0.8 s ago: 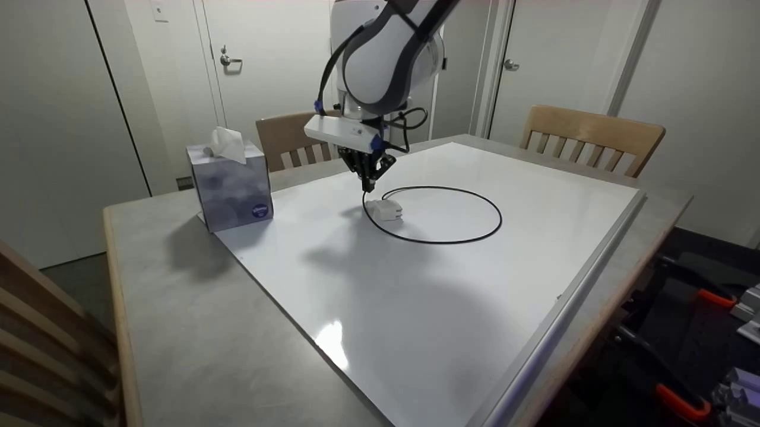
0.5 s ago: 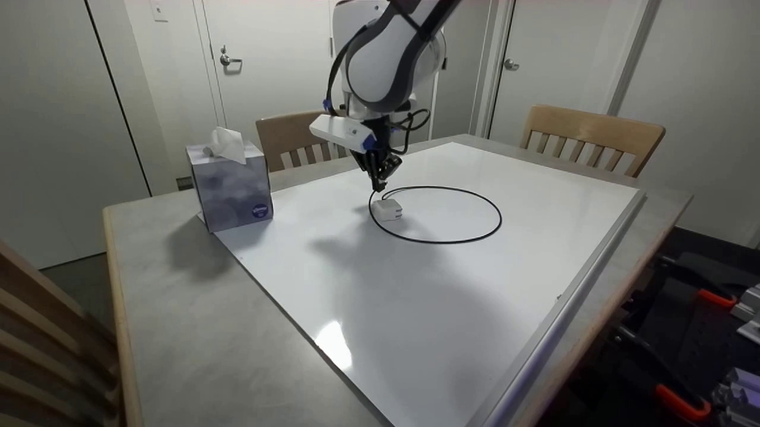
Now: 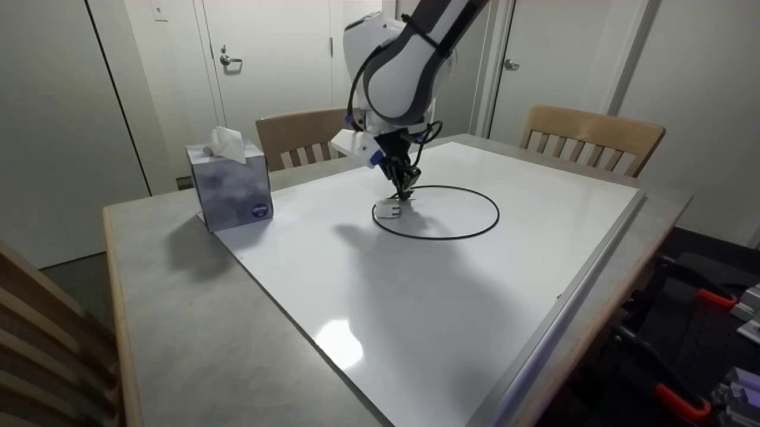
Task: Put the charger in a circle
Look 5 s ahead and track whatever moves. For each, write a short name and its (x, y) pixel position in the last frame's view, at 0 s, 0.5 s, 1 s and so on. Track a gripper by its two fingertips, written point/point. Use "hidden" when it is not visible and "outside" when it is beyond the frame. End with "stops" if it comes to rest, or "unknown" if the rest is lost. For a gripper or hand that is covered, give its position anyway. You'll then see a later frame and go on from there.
gripper: (405, 198)/(403, 197) (420, 199)/(419, 198) (421, 198)/(419, 197) (429, 192)/(427, 191) (440, 188)/(438, 188) (443, 188)/(441, 187) (443, 189)/(441, 187) (440, 179)/(439, 178) (433, 159)/(431, 158) (423, 155)/(421, 155) (424, 156)/(422, 156)

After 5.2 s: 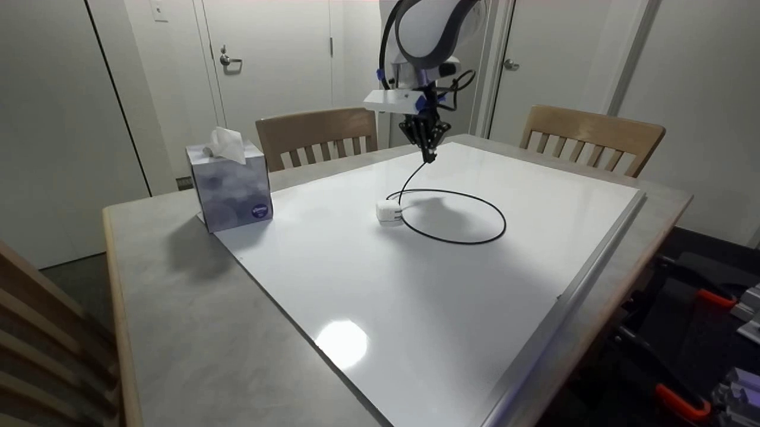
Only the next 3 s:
gripper: (430, 162)/(428, 161) (444, 174)/(442, 174) (439, 177)/(438, 175) (448, 174)/(447, 173) (453, 158)/(453, 156) (441, 179)/(442, 178) (447, 187)/(449, 181)

